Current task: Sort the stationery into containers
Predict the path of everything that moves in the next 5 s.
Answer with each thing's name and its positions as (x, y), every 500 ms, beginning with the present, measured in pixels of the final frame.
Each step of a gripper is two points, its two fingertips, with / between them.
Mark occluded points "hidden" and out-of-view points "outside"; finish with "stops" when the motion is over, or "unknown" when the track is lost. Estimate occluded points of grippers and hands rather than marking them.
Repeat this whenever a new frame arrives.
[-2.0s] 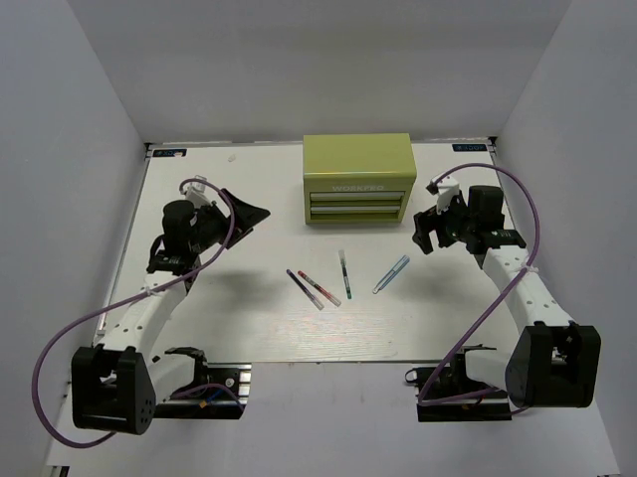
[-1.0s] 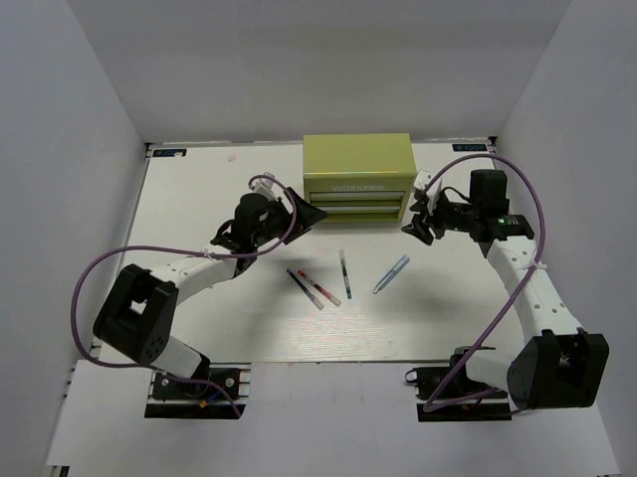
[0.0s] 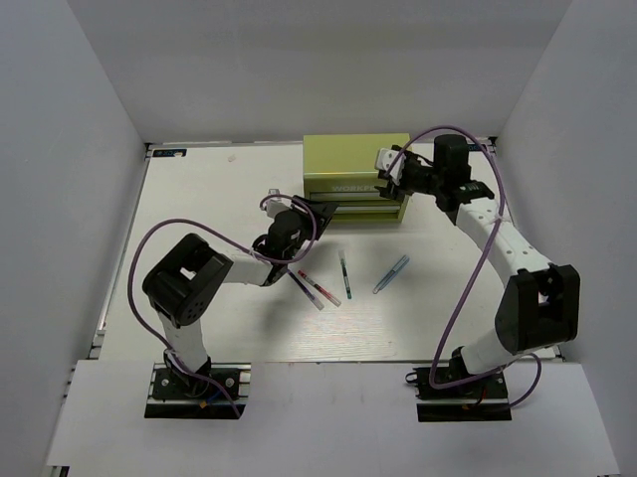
green upper drawer: (356, 197) (356, 197) (356, 197) (356, 197) (356, 197) (356, 197) (356, 197) (356, 197) (356, 199) (356, 205) (356, 211)
robot's left gripper: (330, 215)/(336, 203) (336, 216)/(341, 204) (342, 211)/(345, 199) (344, 206)/(346, 195) (344, 204)/(347, 193) (344, 203)/(347, 192) (346, 198)/(347, 190) (347, 192)/(348, 190) (347, 195)/(347, 193) (348, 209)/(349, 207) (347, 227)/(348, 225)

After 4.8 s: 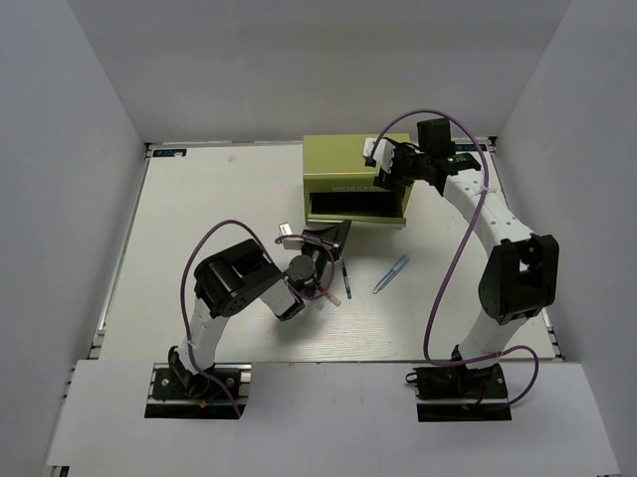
light blue utility knife: (391, 274) (391, 274) (391, 274) (391, 274) (391, 274) (391, 274) (391, 275) (385, 280) (363, 206) (355, 202) hidden
robot's left gripper: (348, 225)/(348, 224) (344, 252)/(350, 239) (338, 258)/(342, 247) (295, 253)/(316, 236) (270, 277)/(299, 264) (267, 280)/(297, 267) (268, 281)/(297, 268) (273, 282)/(302, 269) (282, 284)/(310, 271) stops
robot's right gripper: (380, 184)/(385, 161) (380, 190)/(387, 159) (395, 225)/(399, 191) (398, 285)/(393, 271) (402, 294)/(391, 276) (394, 280)/(384, 267) (394, 282)/(390, 278) (383, 275)/(381, 270) (364, 207)/(364, 201) (358, 198)/(358, 196) (351, 230)/(351, 230)

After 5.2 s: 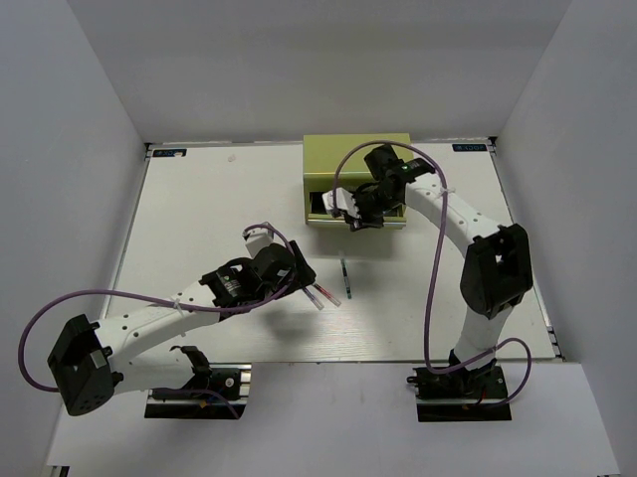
green upper drawer: (356, 211) (356, 204) (356, 197) stops
robot's left gripper: (283, 285)/(312, 273) (288, 282)/(316, 270) (299, 274)/(324, 260) (324, 251)/(338, 235) (340, 227)/(348, 214) (346, 218)/(352, 206) (343, 214)/(348, 203) (343, 210)/(347, 199) (343, 211)/(346, 200) (345, 208)/(346, 200) (346, 205)/(347, 200)
robot's right gripper: (351, 230)/(351, 230) (351, 205)/(351, 205) (350, 211)/(350, 206) (356, 201)/(365, 168) (364, 182)/(376, 153) stops

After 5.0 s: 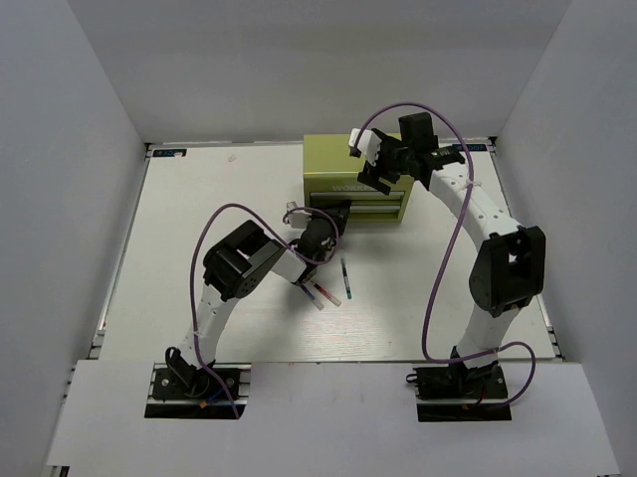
green lower drawer: (355, 210) (355, 212) (355, 214) (353, 224) stops
robot's left gripper: (346, 205)/(347, 200) (345, 209)/(346, 205) (346, 216)/(347, 212) (343, 236)/(344, 232) (340, 239)/(347, 227) (335, 254)/(349, 245) (291, 273)/(315, 261) (269, 295)/(292, 278) (266, 300)/(288, 281) stops
robot's right gripper: (367, 183)/(375, 156) (368, 182)/(375, 156) (368, 182)/(375, 156) (366, 182)/(375, 156) (366, 183)/(376, 154) (383, 205)/(392, 174) (364, 264)/(366, 255) (351, 282)/(360, 267) (341, 277)/(355, 265) (342, 280)/(348, 274) (344, 287)/(345, 285)

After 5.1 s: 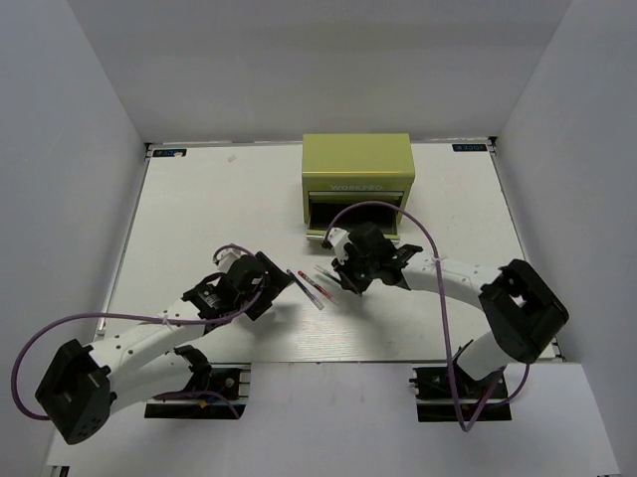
dark purple pen: (305, 289) (305, 289) (305, 289) (305, 289) (305, 289) (308, 287) (308, 287) (307, 291) (316, 266) (327, 240) (347, 212)
robot's left gripper: (271, 301)/(292, 280) (289, 293)/(306, 274) (297, 292)/(313, 274) (304, 291)/(316, 278) (302, 295)/(310, 286) (307, 292)/(315, 285) (305, 296)/(312, 291) (308, 298)/(313, 295) (306, 292)/(308, 291) (332, 244)/(333, 243) (352, 215)/(353, 213)
robot's right gripper: (343, 285)/(344, 283) (341, 229)/(341, 227) (360, 218)/(361, 212) (356, 224)/(363, 194) (361, 228)/(371, 199) (363, 233)/(374, 205) (364, 233)/(376, 206) (364, 232)/(376, 204) (365, 235)/(378, 207) (379, 218)/(384, 210) (395, 217)/(401, 210)

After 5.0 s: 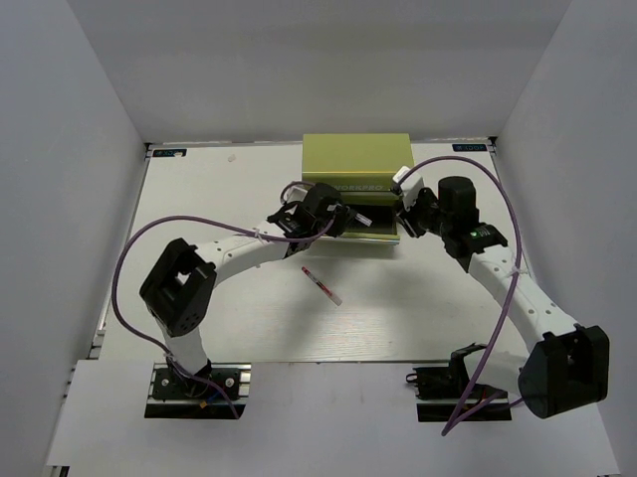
dark purple pen: (347, 212) (349, 225) (352, 226) (352, 227) (352, 227) (352, 227) (352, 227) hidden (352, 227) (352, 227) hidden
red pen: (321, 286) (321, 286) (321, 286) (321, 286) (321, 286) (322, 283) (330, 291) (331, 247) (352, 213) (355, 217) hidden
robot's left gripper: (352, 215)/(353, 213) (351, 221)/(358, 206) (329, 233)/(342, 220) (260, 283)/(280, 266) (251, 292)/(272, 275) (249, 294)/(270, 276) (250, 293)/(271, 276) stops
robot's right gripper: (395, 216)/(402, 209) (392, 222)/(407, 205) (379, 250)/(382, 240) (338, 291)/(340, 279) (319, 291)/(327, 275) (318, 281)/(320, 277) (327, 289)/(327, 288) (336, 240)/(336, 239) (350, 217)/(353, 205) (344, 227)/(344, 227) (345, 248)/(345, 248)

